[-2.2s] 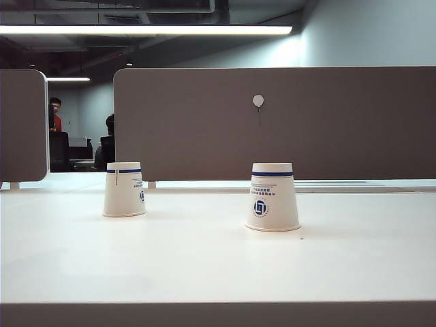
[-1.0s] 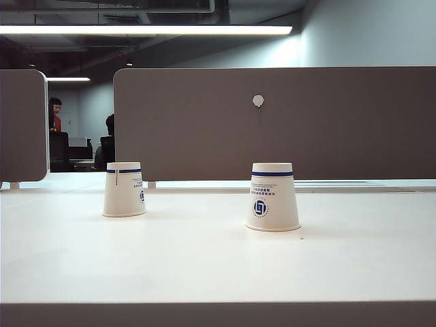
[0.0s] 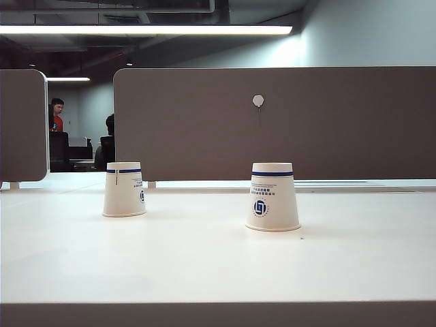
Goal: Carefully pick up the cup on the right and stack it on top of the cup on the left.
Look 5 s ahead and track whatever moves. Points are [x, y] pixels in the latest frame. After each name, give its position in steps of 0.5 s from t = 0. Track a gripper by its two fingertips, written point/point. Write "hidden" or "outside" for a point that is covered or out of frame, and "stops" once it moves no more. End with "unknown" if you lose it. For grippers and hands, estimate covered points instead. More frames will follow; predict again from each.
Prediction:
white paper cup with blue logo: [273, 198] [273, 198] [273, 198] [273, 198] [273, 198] [273, 198] [273, 198] [273, 198] [273, 198] [273, 198] [258, 176]
robot's right gripper: outside outside outside outside outside outside [326, 120]/[358, 120] [282, 143]/[329, 142] [253, 167]/[297, 165] [253, 167]/[285, 166] [254, 172]/[276, 171]

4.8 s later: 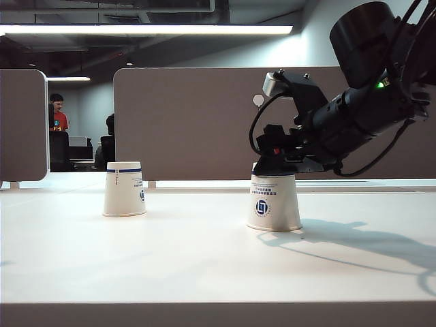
white paper cup with blue logo: [274, 198] [234, 145] [186, 111] [148, 114] [130, 130] [127, 146] [128, 166] [127, 179] stops
robot's right gripper: [256, 174]/[278, 172] [244, 150]/[265, 150] [143, 91]/[164, 93] [135, 91]/[156, 93] [116, 106]/[138, 107] [110, 124]/[131, 123] [111, 147]/[134, 146] [154, 128]/[192, 130] [198, 159]/[234, 156] [209, 148]/[245, 145] [228, 133]/[266, 130]

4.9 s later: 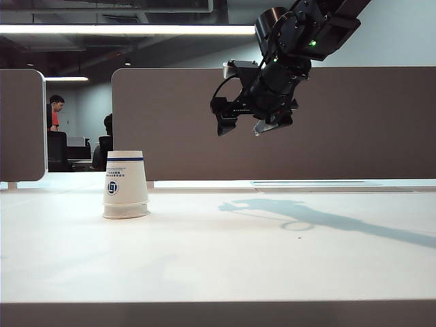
robot's right gripper: [220, 135]/[256, 132] [237, 123]/[276, 119] [277, 83]/[324, 80] [361, 35]/[394, 35] [394, 15]/[413, 15] outside outside outside outside outside outside

